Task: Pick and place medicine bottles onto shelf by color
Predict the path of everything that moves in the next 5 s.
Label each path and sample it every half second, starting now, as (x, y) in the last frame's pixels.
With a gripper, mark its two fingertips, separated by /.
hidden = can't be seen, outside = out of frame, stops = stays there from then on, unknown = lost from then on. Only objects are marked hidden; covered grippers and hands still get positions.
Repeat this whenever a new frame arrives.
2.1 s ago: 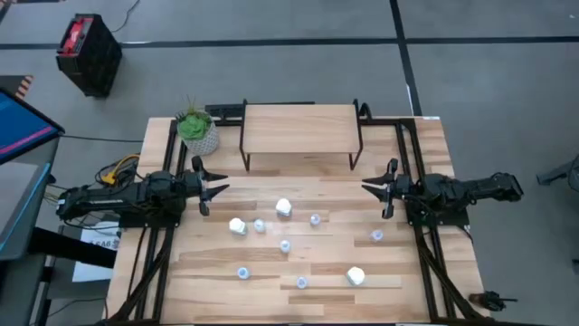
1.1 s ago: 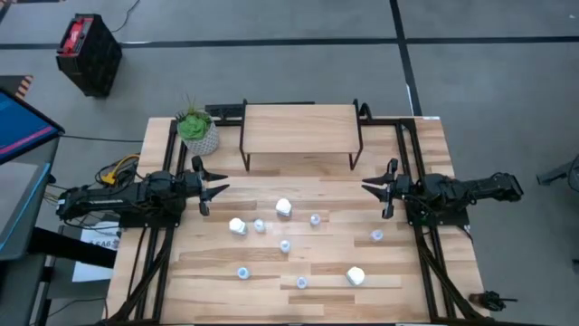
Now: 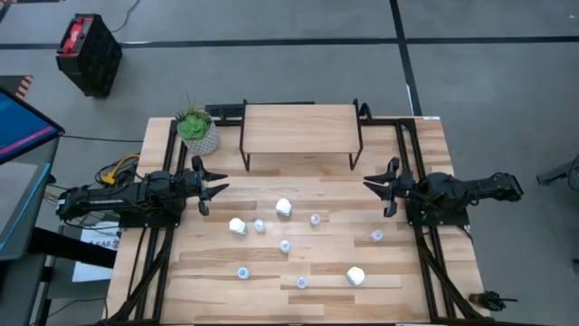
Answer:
robot's right gripper: (364, 182)/(364, 176) (370, 180)/(370, 170) (385, 199)/(380, 185) (379, 213)/(380, 203) (373, 222)/(378, 213) (373, 231)/(381, 220) (375, 240)/(385, 229) (373, 241)/(383, 230) (369, 240)/(380, 229) (372, 238)/(378, 232) (345, 214)/(350, 208)

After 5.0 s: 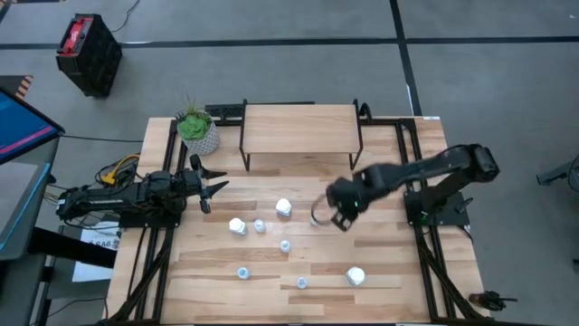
robot's right gripper: (345, 214)/(350, 208) (337, 144)/(343, 139) (341, 116)/(347, 111) (332, 114)/(337, 109) (332, 117)/(337, 111) (332, 119)/(337, 111) (331, 117)/(337, 109) (334, 109)/(340, 101) (346, 147)/(350, 137) (340, 193)/(344, 184) (323, 210)/(327, 197)

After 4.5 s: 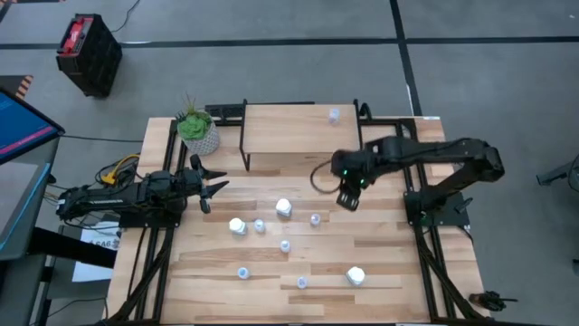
robot's right gripper: (340, 193)/(344, 184) (323, 210)/(327, 197) (318, 221)/(319, 208) (314, 222)/(315, 209) (316, 223)/(317, 210) (315, 224)/(316, 211) (313, 225)/(315, 212) (312, 225)/(313, 212) (313, 226)/(314, 213) (317, 223)/(318, 214) (316, 203)/(315, 193)

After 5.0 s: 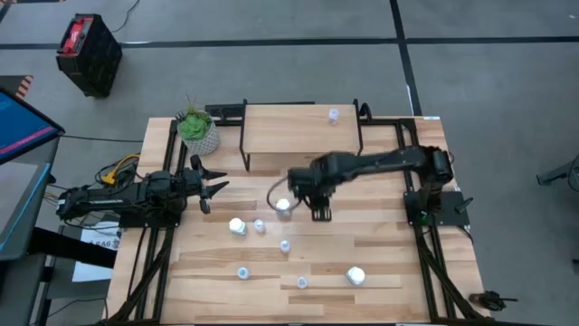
robot's right gripper: (316, 203)/(315, 193) (322, 148)/(328, 141) (330, 130)/(337, 125) (327, 132)/(335, 127) (327, 132)/(337, 126) (329, 124)/(339, 117) (325, 141)/(333, 133) (313, 217)/(312, 203) (300, 269)/(299, 257) (308, 293)/(310, 283) (301, 288)/(306, 275)

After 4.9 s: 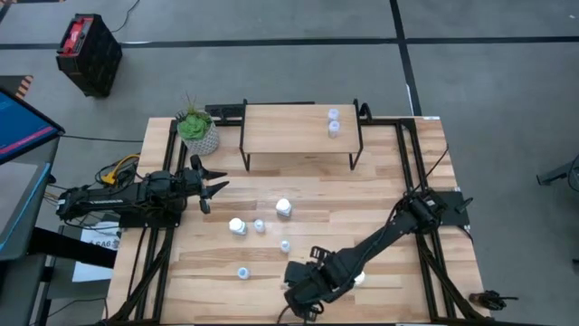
robot's right gripper: (303, 291)/(307, 279) (302, 288)/(308, 271) (303, 290)/(307, 273) (301, 286)/(306, 270) (304, 278)/(306, 270) (308, 248)/(310, 239) (308, 176)/(312, 168) (316, 140)/(321, 134) (322, 128)/(327, 121) (342, 144)/(347, 138) (339, 147)/(344, 141)

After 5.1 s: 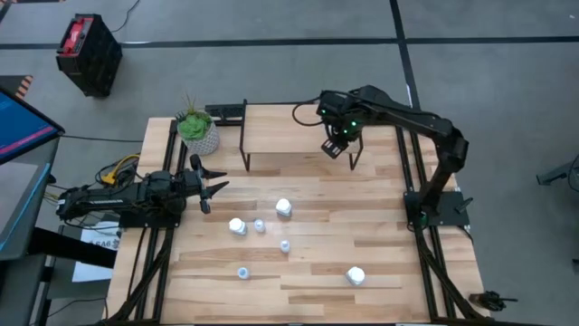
robot's right gripper: (338, 147)/(344, 141) (332, 144)/(338, 138) (330, 142)/(338, 135) (330, 139)/(339, 131) (335, 134)/(344, 127) (354, 177)/(359, 166) (376, 246)/(383, 235) (372, 266)/(379, 256) (362, 269)/(370, 258) (353, 279)/(363, 266) (353, 278)/(364, 265)

